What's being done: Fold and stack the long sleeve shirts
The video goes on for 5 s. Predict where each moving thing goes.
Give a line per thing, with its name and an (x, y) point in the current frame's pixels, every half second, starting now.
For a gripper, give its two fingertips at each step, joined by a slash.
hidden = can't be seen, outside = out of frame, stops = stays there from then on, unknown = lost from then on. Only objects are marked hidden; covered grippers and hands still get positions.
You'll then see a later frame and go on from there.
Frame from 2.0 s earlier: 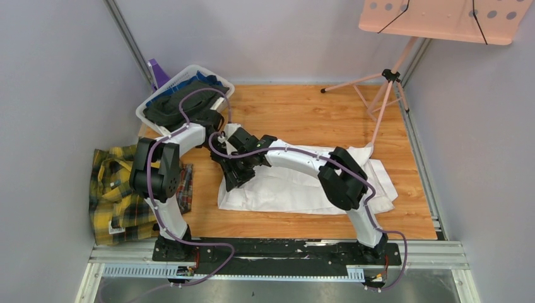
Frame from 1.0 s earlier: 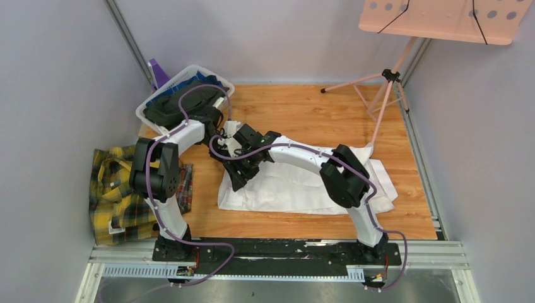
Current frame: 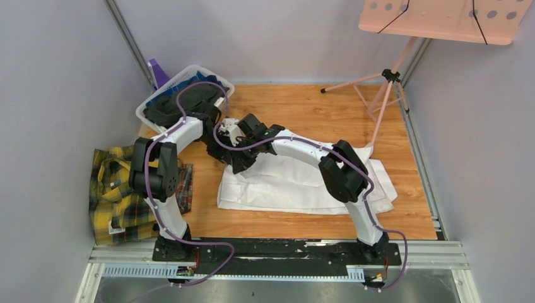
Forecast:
white long sleeve shirt: (303, 180) (303, 180) (303, 180) (303, 180) (302, 180) (302, 180) (301, 181) (299, 180) (296, 177) (293, 175) (290, 175)
robot's left gripper: (225, 162)/(231, 164) (223, 165)/(229, 168) (219, 167)/(225, 170) (219, 170)/(224, 173) (222, 158)/(227, 161) (222, 172)/(237, 176) (225, 173)/(239, 175) (232, 175)/(237, 175) (229, 164)/(229, 164) (227, 157)/(227, 157) (235, 143)/(235, 143)
robot's right gripper: (236, 171)/(237, 170) (233, 176)/(236, 173) (231, 177)/(233, 176) (230, 184)/(234, 183) (241, 193)/(245, 194) (264, 175)/(268, 177) (268, 188)/(270, 190) (263, 188)/(264, 189) (264, 183)/(267, 185) (277, 178)/(280, 180) (272, 174)/(274, 177)

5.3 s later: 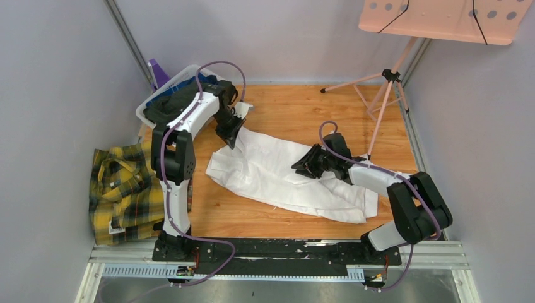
white long sleeve shirt: (289, 176) (294, 177) (307, 182) stops
robot's left gripper: (233, 147)/(233, 147) (243, 148)/(243, 148) (287, 166)/(298, 179) (231, 138)/(247, 151) (242, 177)/(255, 183) (253, 168)/(262, 172) (266, 169)/(267, 170) (274, 188)/(275, 194) (270, 197)/(269, 203) (271, 176)/(273, 194) (276, 185)/(278, 199)
robot's right gripper: (292, 167)/(295, 171) (291, 179)/(293, 182) (296, 180)/(301, 186) (300, 177)/(305, 183) (303, 179)/(309, 185) (304, 182)/(310, 187) (304, 184)/(308, 188) (304, 181)/(310, 187) (296, 181)/(303, 188) (296, 196)/(302, 201) (298, 199)/(304, 205)

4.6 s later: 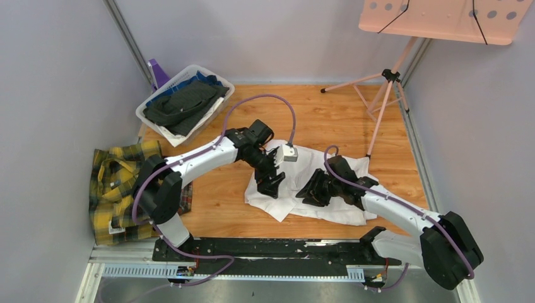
robot's left gripper: (276, 179)/(277, 197) (276, 191)/(276, 194) (272, 181)/(272, 181) (271, 182)/(271, 182) (270, 183)/(270, 183) (269, 185)/(269, 185) (268, 183)/(268, 183) (268, 182)/(268, 182) (279, 193)/(279, 195) (281, 208)/(278, 228) (254, 147)/(261, 169)
robot's right gripper: (297, 196)/(302, 201) (297, 200)/(303, 206) (294, 198)/(298, 202) (292, 201)/(298, 206) (291, 201)/(296, 205) (289, 199)/(292, 201) (289, 198)/(290, 199) (293, 182)/(294, 183) (301, 182)/(306, 186) (306, 180)/(310, 184) (272, 205)/(277, 207)

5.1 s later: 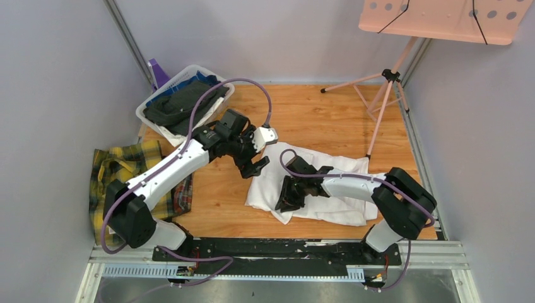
white long sleeve shirt: (311, 184) (311, 184) (311, 184) (300, 181) (272, 174) (253, 157) (259, 161) (263, 163) (267, 165) (272, 166) (273, 166)
robot's left gripper: (251, 153)/(259, 173) (250, 163)/(263, 175) (251, 167)/(265, 174) (258, 171)/(269, 176) (238, 145)/(238, 145) (236, 141)/(236, 141) (247, 143)/(247, 143) (260, 145)/(260, 145) (268, 147)/(278, 163) (270, 157)/(279, 177) (255, 162)/(262, 182)
robot's right gripper: (276, 208)/(281, 210) (287, 187)/(292, 190) (295, 191)/(298, 193) (293, 192)/(295, 194) (267, 188)/(273, 191) (285, 192)/(290, 195) (285, 160)/(289, 163) (280, 169)/(282, 170) (293, 170)/(297, 175) (308, 148)/(312, 153) (295, 154)/(298, 156)

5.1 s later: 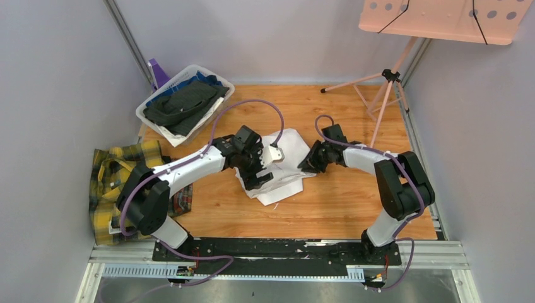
white long sleeve shirt: (273, 167) (274, 167) (274, 167) (274, 168) (275, 169) (275, 169) (275, 169) (274, 168) (272, 163) (269, 158) (265, 152)
robot's left gripper: (254, 167)/(260, 188) (247, 158)/(252, 181) (251, 149)/(258, 172) (258, 172)/(259, 195) (244, 133)/(255, 157) (232, 146)/(243, 168) (237, 148)/(244, 168) (238, 161)/(245, 181) (236, 171)/(242, 190) (227, 158)/(235, 180) (224, 160)/(231, 182)
robot's right gripper: (298, 166)/(301, 169) (299, 161)/(305, 166) (297, 146)/(300, 149) (303, 162)/(308, 166) (297, 151)/(306, 159) (278, 182)/(284, 186) (288, 189)/(301, 200) (282, 186)/(295, 199) (278, 176)/(287, 188) (277, 167)/(284, 179) (274, 162)/(279, 174)

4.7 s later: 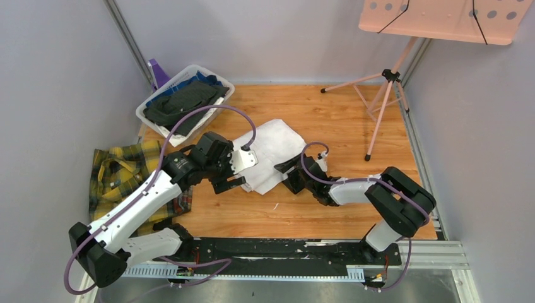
white long sleeve shirt: (267, 156) (263, 149) (274, 148) (346, 153) (341, 160) (336, 165) (303, 168) (272, 173) (269, 174) (267, 176) (264, 181)
robot's left gripper: (223, 161)/(231, 183) (224, 160)/(231, 182) (212, 160)/(221, 181) (207, 156)/(218, 176) (205, 159)/(216, 181) (204, 160)/(216, 183) (202, 158)/(215, 181) (205, 155)/(219, 176) (227, 159)/(241, 175) (248, 166)/(261, 175) (260, 165)/(268, 172)
robot's right gripper: (276, 167)/(283, 180) (276, 166)/(277, 167) (295, 153)/(296, 154) (333, 112)/(334, 112) (291, 177)/(307, 175) (342, 152)/(360, 162) (315, 174)/(330, 181) (279, 161)/(296, 172) (291, 174)/(306, 184) (294, 186)/(297, 188) (283, 190)/(287, 193)

